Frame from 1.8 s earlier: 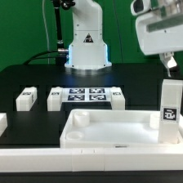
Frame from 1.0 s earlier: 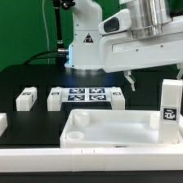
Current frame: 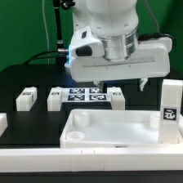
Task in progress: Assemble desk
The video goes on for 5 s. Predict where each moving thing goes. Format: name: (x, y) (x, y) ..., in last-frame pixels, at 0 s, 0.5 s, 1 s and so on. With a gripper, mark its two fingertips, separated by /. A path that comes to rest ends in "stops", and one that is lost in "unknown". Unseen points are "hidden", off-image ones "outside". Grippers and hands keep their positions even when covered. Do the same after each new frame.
white desk leg: (118, 99) (118, 99) (118, 99) (119, 99) (120, 99) (110, 82) (102, 74) (102, 68) (96, 80) (79, 79) (65, 81)
gripper: (107, 92)/(136, 90) (106, 96)/(134, 94) (107, 102)/(134, 101) (108, 104)/(135, 103) (115, 104)/(127, 103) (116, 93)/(128, 93) (95, 76)/(109, 75) (95, 67)/(110, 65) (87, 64)/(104, 62) (60, 50)/(78, 48) (61, 53)/(80, 51)

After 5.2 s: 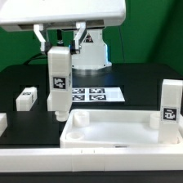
white desk leg: (60, 83) (47, 79) (65, 93) (69, 98) (73, 101) (76, 104) (71, 106) stops
white desk top: (124, 130) (124, 130) (124, 130) (124, 130) (124, 130) (123, 130) (118, 130) stops
white desk leg: (170, 112) (170, 112) (170, 112) (170, 112) (171, 112) (170, 112) (164, 112) stops
gripper: (52, 54)/(71, 53) (39, 47)/(59, 47) (57, 60)/(76, 61) (61, 68)/(79, 69) (67, 71)/(85, 71) (68, 77)/(86, 77) (64, 78)/(82, 79) (54, 78)/(92, 80) (54, 79)/(93, 81) (59, 83)/(98, 80) (61, 86)/(99, 81)

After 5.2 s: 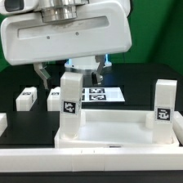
white desk leg: (71, 106) (72, 106) (73, 106) (77, 107) (81, 108) (82, 108) (82, 108) (81, 108) (81, 109) (79, 109) (77, 109)
white desk top: (118, 130) (122, 130) (126, 130) stops
white desk leg: (164, 112) (170, 111) (175, 111) (176, 110) stops
gripper: (56, 86)/(93, 82) (58, 90)/(89, 88) (66, 89)/(82, 89) (77, 91)/(83, 94) (90, 92)/(89, 96) (82, 89)/(105, 94) (67, 90)/(105, 90) (69, 91)/(93, 91) (70, 91)/(82, 93) (71, 92)/(70, 95) (72, 92)/(90, 97)

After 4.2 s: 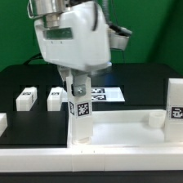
white desk leg: (80, 109) (78, 109) (77, 109) (77, 109) (80, 109) (81, 110) stops
gripper: (71, 91)/(76, 95) (71, 92)/(70, 96) (70, 94)/(96, 97) (56, 92)/(96, 90) (67, 91)/(84, 91) (69, 90)/(78, 93) (77, 90)/(75, 94) (73, 91)/(93, 94) (63, 92)/(99, 91) (70, 92)/(91, 91) (72, 91)/(84, 92)

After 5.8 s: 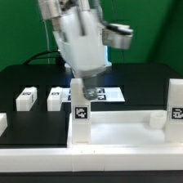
gripper: (84, 89)/(89, 96) (79, 92)/(105, 95) (55, 96)/(94, 93) (67, 95)/(84, 95) (75, 93)/(84, 97) (82, 95)/(81, 99) (74, 95)/(96, 100) (67, 97)/(102, 98) (73, 98)/(96, 98) (78, 97)/(91, 100) (84, 97)/(84, 102)

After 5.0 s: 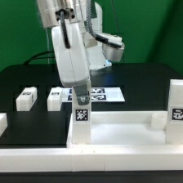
gripper: (84, 97)/(84, 102) (77, 95)/(95, 102) (67, 97)/(101, 98) (62, 101)/(99, 100) (71, 100)/(85, 101) (81, 98)/(83, 103) (83, 98)/(78, 104) (83, 98)/(75, 104) (96, 71)/(83, 81) (99, 65)/(87, 74) (135, 70)/(133, 82)

